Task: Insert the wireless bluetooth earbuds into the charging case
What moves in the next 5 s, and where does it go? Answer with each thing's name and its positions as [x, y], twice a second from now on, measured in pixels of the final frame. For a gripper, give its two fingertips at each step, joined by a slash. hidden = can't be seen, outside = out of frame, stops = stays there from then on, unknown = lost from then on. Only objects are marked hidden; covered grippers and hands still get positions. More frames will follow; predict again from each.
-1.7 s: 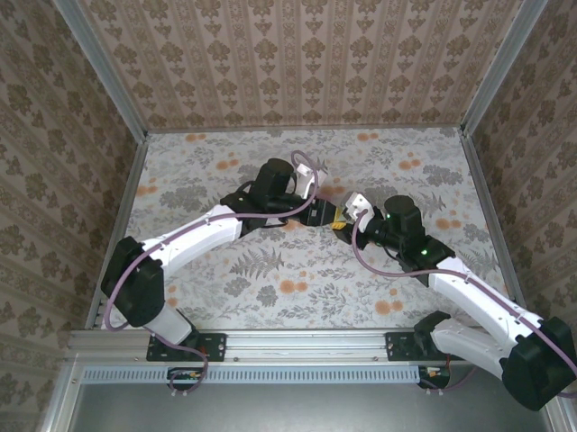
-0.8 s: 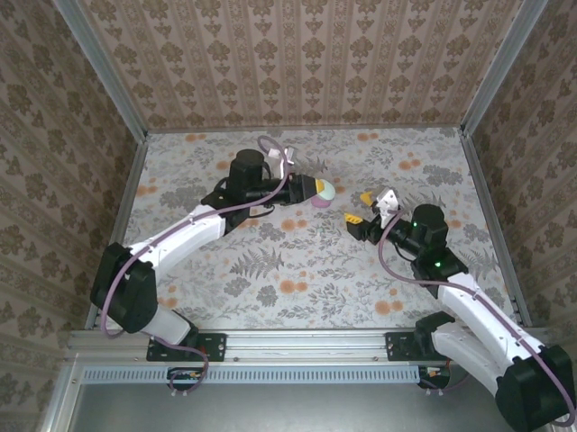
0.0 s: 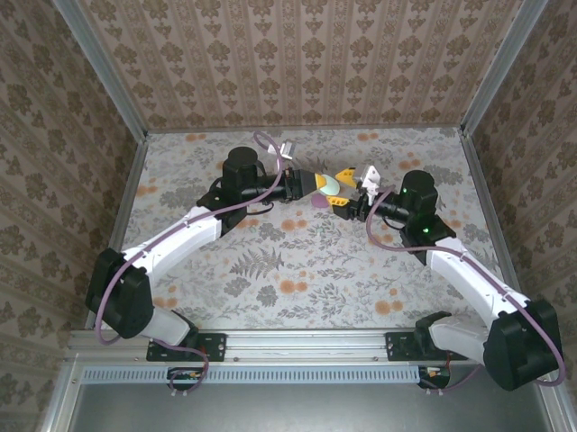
mint green charging case: [329, 185] [330, 184] [329, 183] [323, 189] [316, 196] stops
robot's left gripper: [322, 184]/[324, 183] [323, 183]/[325, 181] [323, 183]/[325, 181] [308, 181]/[316, 182] [298, 195]/[304, 213] [303, 196]/[308, 214] [308, 197]/[312, 212] stops
robot's right gripper: [327, 196]/[336, 177] [325, 197]/[333, 179] [325, 193]/[332, 177] [323, 194]/[327, 183] [319, 204]/[319, 194] [318, 208]/[317, 197] [317, 208]/[317, 197] [317, 208]/[316, 198] [318, 211]/[317, 196] [321, 207]/[321, 196] [321, 207]/[321, 197]

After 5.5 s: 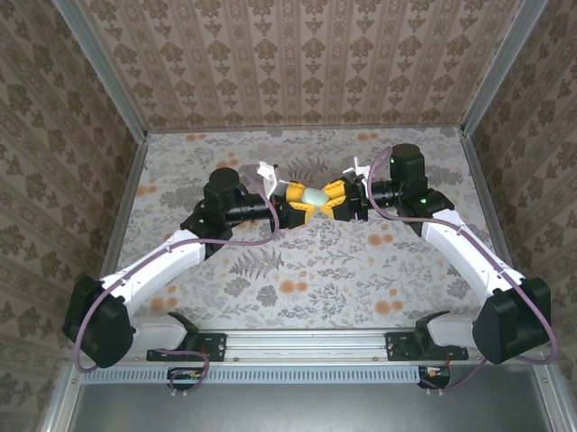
mint green charging case: [315, 197] [316, 196] [313, 193] [312, 187] [311, 183] [312, 182] [311, 181] [309, 177] [297, 176] [288, 175] [285, 176]
robot's left gripper: [311, 195]/[315, 209] [313, 197]/[316, 207] [309, 193]/[313, 203] [306, 188]/[311, 197] [308, 183]/[313, 192] [308, 183]/[313, 191] [309, 184]/[313, 193] [306, 183]/[311, 191] [292, 180]/[298, 188] [285, 182]/[291, 190] [280, 182]/[287, 191]
robot's right gripper: [321, 206]/[321, 197] [321, 206]/[321, 197] [324, 204]/[329, 187] [321, 195]/[329, 189] [320, 194]/[328, 190] [319, 188]/[328, 185] [319, 170]/[329, 169] [320, 164]/[331, 167] [342, 180]/[352, 184] [324, 217]/[334, 220] [314, 226]/[328, 227]

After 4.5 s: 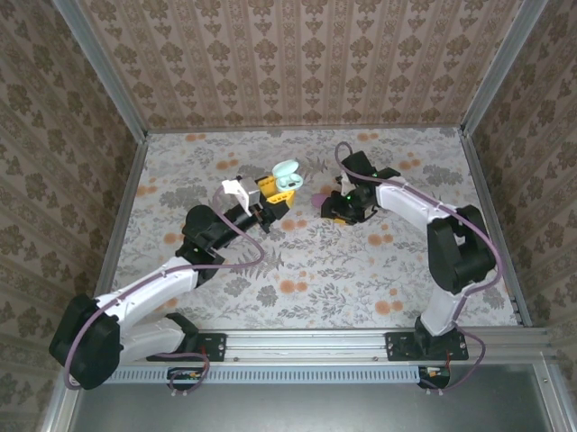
robot's right gripper: [324, 217]/[334, 220] [314, 226]/[328, 227] [315, 229]/[326, 229] [322, 234]/[334, 231] [326, 240]/[338, 238] [330, 248]/[342, 245] [330, 245]/[341, 247] [324, 246]/[335, 251] [320, 243]/[331, 248] [313, 235]/[323, 239] [319, 240]/[329, 242]

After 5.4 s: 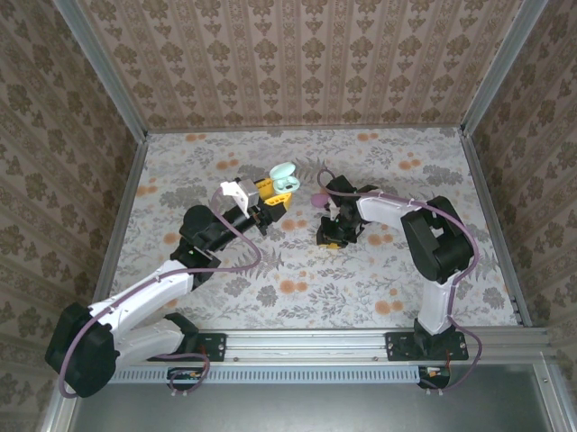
mint green charging case: [285, 178] [285, 178] [286, 177] [286, 177] [287, 177] [288, 176] [288, 177] [293, 181] [305, 187] [317, 189] [321, 188]
robot's left gripper: [281, 184]/[288, 192] [283, 183]/[290, 192] [283, 183]/[290, 191] [283, 183]/[290, 191] [284, 183]/[291, 192] [284, 182]/[291, 191] [285, 183]/[291, 191] [289, 187]/[296, 195] [301, 195]/[308, 202] [314, 195]/[320, 203] [317, 191]/[324, 200]
robot's right gripper: [320, 245]/[328, 246] [319, 245]/[327, 247] [317, 244]/[324, 246] [314, 242]/[321, 244] [312, 244]/[320, 245] [313, 245]/[321, 245] [316, 244]/[322, 244] [328, 234]/[334, 235] [340, 208]/[347, 211] [340, 190]/[347, 193] [324, 186]/[330, 189]

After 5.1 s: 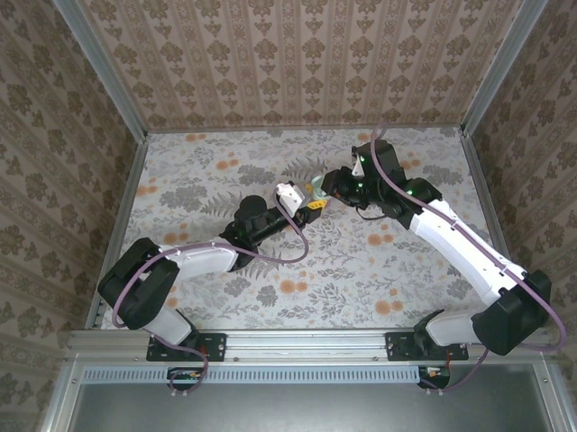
mint green charging case: [321, 188] [321, 187] [321, 187] [322, 186] [322, 185] [302, 175] [256, 164] [227, 162] [213, 163] [208, 164] [209, 164]
mint green earbud: hidden hidden hidden hidden hidden [301, 181] [254, 171] [225, 168] [212, 170] [207, 171] [208, 172]
robot's left gripper: [318, 191]/[324, 200] [317, 191]/[324, 199] [318, 190]/[325, 198] [319, 190]/[325, 198] [319, 189]/[325, 197] [302, 181]/[309, 189] [252, 167]/[261, 173] [216, 168]/[226, 172] [207, 171]/[218, 174] stops
robot's right gripper: [322, 185]/[329, 188] [318, 185]/[324, 188] [319, 186]/[326, 189] [317, 187]/[326, 190] [316, 187]/[325, 190] [345, 178]/[355, 182] [313, 212]/[323, 215] [263, 221]/[273, 221] [248, 227]/[258, 226] stops

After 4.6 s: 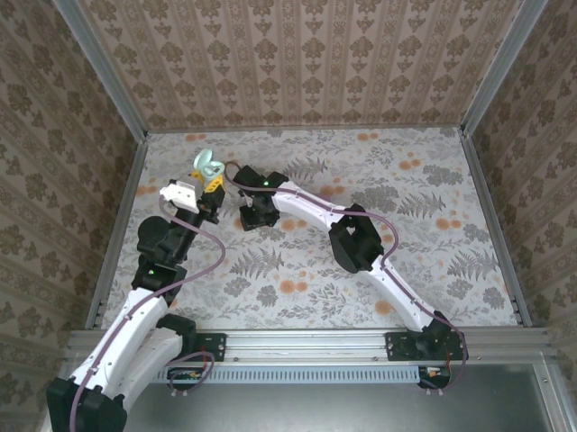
mint green charging case: [208, 164] [209, 165] [226, 165] [256, 170] [282, 176] [283, 172] [283, 169] [284, 169] [285, 169] [286, 168] [288, 165]
mint green earbud: [207, 171] [208, 172] [225, 172] [254, 177] [281, 182] [281, 178] [281, 175] [282, 175] [283, 175] [285, 175] [286, 172]
robot's left gripper: [207, 172]/[218, 175] [207, 172]/[218, 176] [214, 174]/[225, 177] [258, 176]/[267, 182] [279, 181]/[287, 187] [280, 179]/[288, 185] [280, 176]/[288, 182] [281, 176]/[289, 182] [282, 176]/[290, 183] [283, 175]/[290, 182] [285, 172]/[293, 179]
robot's right gripper: [249, 228]/[258, 225] [252, 229]/[260, 226] [289, 248]/[297, 246] [342, 254]/[350, 254] [342, 250]/[352, 251] [335, 255]/[346, 257] [337, 263]/[347, 264] [336, 262]/[346, 264] [341, 258]/[351, 259] stops

